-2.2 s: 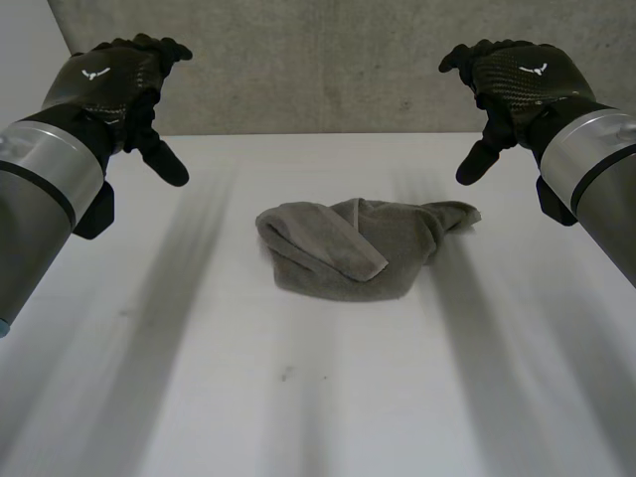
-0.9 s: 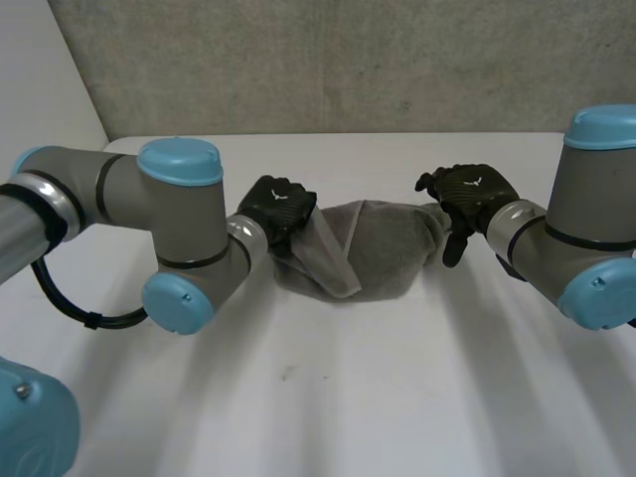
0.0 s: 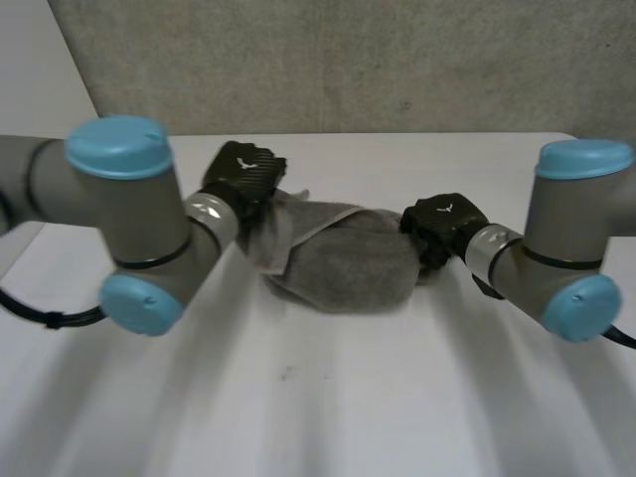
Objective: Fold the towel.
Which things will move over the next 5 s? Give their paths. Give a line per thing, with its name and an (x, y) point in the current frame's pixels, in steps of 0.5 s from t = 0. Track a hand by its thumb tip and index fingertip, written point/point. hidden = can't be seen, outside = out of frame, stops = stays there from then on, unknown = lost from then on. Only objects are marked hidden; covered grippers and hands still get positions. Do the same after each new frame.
gray towel: (338, 250) (304, 337) (305, 337) (306, 338) (306, 338) (315, 296) (330, 261) (329, 314) (320, 343) stops
left robot hand: (260, 214)/(281, 171) (177, 285)/(195, 257) (200, 309)/(227, 263) (224, 332)/(259, 269) (240, 334)/(273, 281) (238, 278)/(263, 238) (243, 255)/(265, 217) (246, 338)/(280, 282) (232, 306)/(275, 218) (267, 333)/(307, 279) (267, 310)/(293, 287)
right robot hand: (426, 267)/(404, 230) (423, 365)/(369, 304) (449, 338)/(407, 284) (474, 311)/(446, 264) (431, 357)/(401, 300) (434, 294)/(410, 245) (445, 186)/(427, 160) (449, 227)/(428, 201) (458, 319)/(426, 273) (463, 368)/(421, 305) (465, 356)/(423, 292)

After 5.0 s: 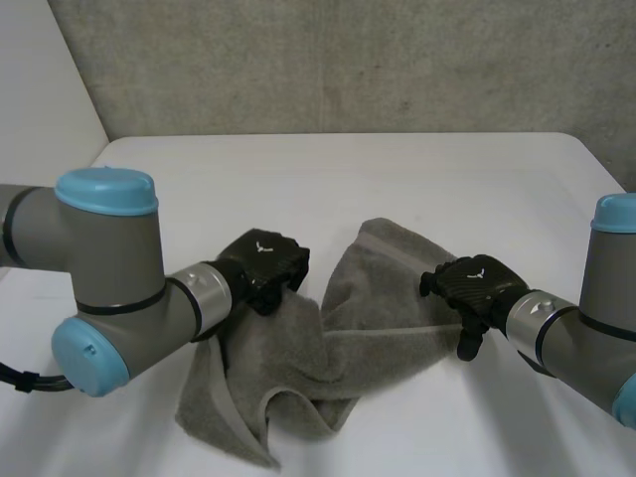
gray towel: (321, 342) (321, 345) (308, 329) (296, 313) (308, 307) (325, 302) (340, 299) (340, 299) (338, 301) (335, 301) (333, 296)
left robot hand: (267, 310)/(293, 287) (265, 346)/(303, 308) (240, 300)/(280, 256) (215, 254)/(257, 204) (215, 271)/(257, 212) (222, 304)/(262, 236) (228, 334)/(267, 262) (229, 345)/(266, 294) (221, 339)/(248, 304) (204, 338)/(231, 303) (196, 313)/(225, 275)
right robot hand: (465, 356)/(423, 292) (466, 359)/(424, 295) (448, 337)/(418, 287) (430, 315)/(412, 280) (430, 323)/(409, 290) (435, 338)/(406, 304) (439, 351)/(405, 316) stops

